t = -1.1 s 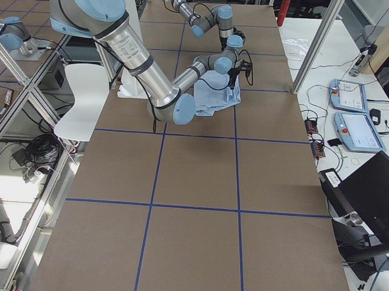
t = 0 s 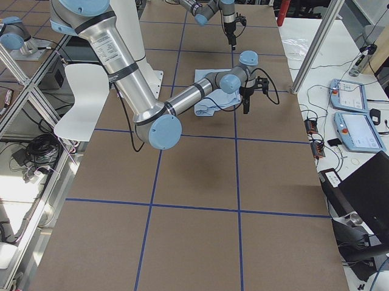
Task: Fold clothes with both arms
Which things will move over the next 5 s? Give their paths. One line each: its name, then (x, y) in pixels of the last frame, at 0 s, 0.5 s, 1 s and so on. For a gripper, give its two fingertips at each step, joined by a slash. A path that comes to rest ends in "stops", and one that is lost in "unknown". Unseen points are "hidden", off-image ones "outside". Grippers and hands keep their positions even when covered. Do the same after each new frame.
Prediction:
robot's left gripper: (230, 45)/(233, 51) (228, 26)/(227, 32) (225, 5)/(223, 11) (223, 1)/(222, 8) outside/(220, 1) outside outside outside outside outside/(215, 1) outside/(215, 1)
robot's right gripper: (245, 102)/(245, 114) (243, 127)/(248, 141) (239, 145)/(245, 161) (227, 160)/(232, 177) (223, 176)/(224, 195) (214, 189)/(214, 210) (208, 179)/(207, 200) (206, 175)/(204, 196) stops

